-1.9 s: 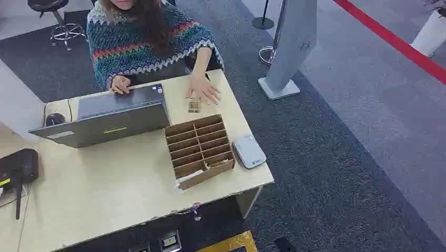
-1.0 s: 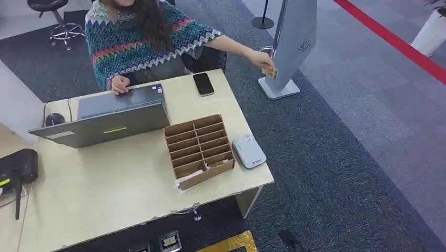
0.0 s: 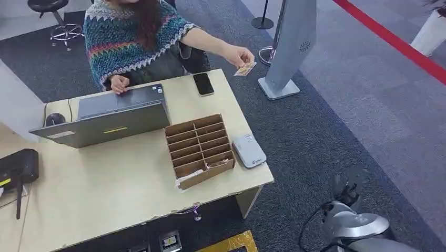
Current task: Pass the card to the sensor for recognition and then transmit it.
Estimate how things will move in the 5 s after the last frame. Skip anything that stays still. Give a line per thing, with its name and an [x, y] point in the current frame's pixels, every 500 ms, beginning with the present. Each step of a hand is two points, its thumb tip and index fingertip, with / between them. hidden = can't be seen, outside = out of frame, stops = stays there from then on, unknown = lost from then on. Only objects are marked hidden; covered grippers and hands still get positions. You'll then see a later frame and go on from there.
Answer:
tan printed card: [245, 69] [257, 73] [263, 56] hidden [207, 90] [204, 97] [201, 98] [206, 89] [217, 90] [221, 92] [225, 94]
human hand on the right: [241, 66]/[250, 65] [251, 71]/[257, 70] [254, 60]/[261, 63] [228, 65]/[237, 68] [205, 86]/[213, 90] [203, 91]/[211, 94] [202, 93]/[210, 95] [204, 88]/[212, 88] [210, 88]/[219, 90] [214, 91]/[221, 94] [217, 94]/[219, 99]
five-fingered robot hand: [337, 177]/[355, 170] [397, 116]/[425, 115] [383, 28]/[420, 1] [263, 58]/[259, 17] [203, 95]/[178, 55] [200, 102]/[175, 64] [199, 104]/[174, 65] [199, 97]/[188, 51] [211, 97]/[201, 54] [220, 97]/[213, 80] [224, 98]/[219, 91]

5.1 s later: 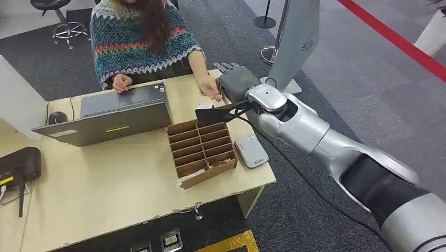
human hand on the right: [217, 95]/[219, 100] [123, 23]/[118, 21] [134, 19]/[129, 18] [145, 15]/[139, 15] [147, 13]/[141, 12] [150, 13]/[146, 10] [152, 12]/[148, 9] [154, 11]/[149, 7] [183, 30]/[185, 27] [224, 63]/[238, 69] [216, 73]/[229, 83]
five-fingered robot hand: [224, 98]/[220, 92] [231, 96]/[227, 89] [244, 121]/[240, 114] [256, 145]/[254, 139] [253, 148]/[249, 142] [248, 151]/[245, 146] [248, 148]/[245, 144] [248, 146]/[245, 141] [249, 127]/[246, 121] [242, 84]/[239, 79] [221, 66]/[218, 60]

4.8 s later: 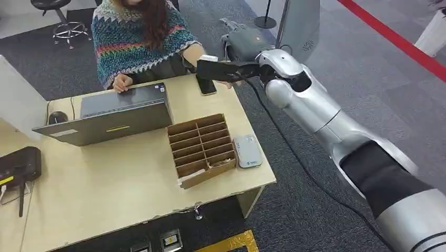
human hand on the right: [222, 72]/[237, 82] [208, 75]/[216, 85] [197, 80]/[207, 88] [187, 85]/[197, 91] [179, 88]/[189, 93] [180, 86]/[187, 90] stops
five-fingered robot hand: [229, 61]/[226, 55] [209, 74]/[205, 68] [210, 96]/[209, 74] [210, 118]/[213, 81] [211, 140]/[216, 93] [212, 162]/[217, 129] [216, 179]/[211, 142] [219, 184]/[211, 145] [220, 183]/[215, 143] [222, 181]/[220, 142] [220, 177]/[217, 150]

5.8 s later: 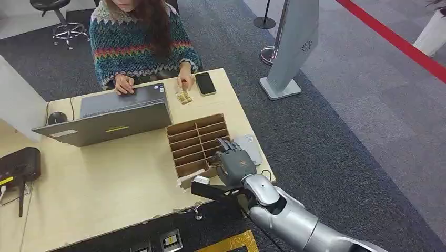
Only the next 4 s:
tan printed card: [219, 164] [221, 171] [223, 173] [224, 168] [223, 150] [220, 123] hidden hidden hidden
human hand on the right: [179, 86]/[185, 90] [179, 86]/[185, 90] [179, 86]/[185, 90] [179, 86]/[184, 90] [179, 79]/[187, 84] [180, 69]/[191, 75] [185, 72]/[192, 84] [185, 66]/[194, 75] [192, 67]/[200, 70]
five-fingered robot hand: [218, 171]/[213, 164] [220, 175]/[215, 168] [221, 175]/[217, 169] [223, 169]/[218, 164] [221, 150]/[217, 144] [219, 122]/[214, 113] [196, 74]/[190, 66] [188, 70]/[182, 61] [197, 73]/[192, 31]

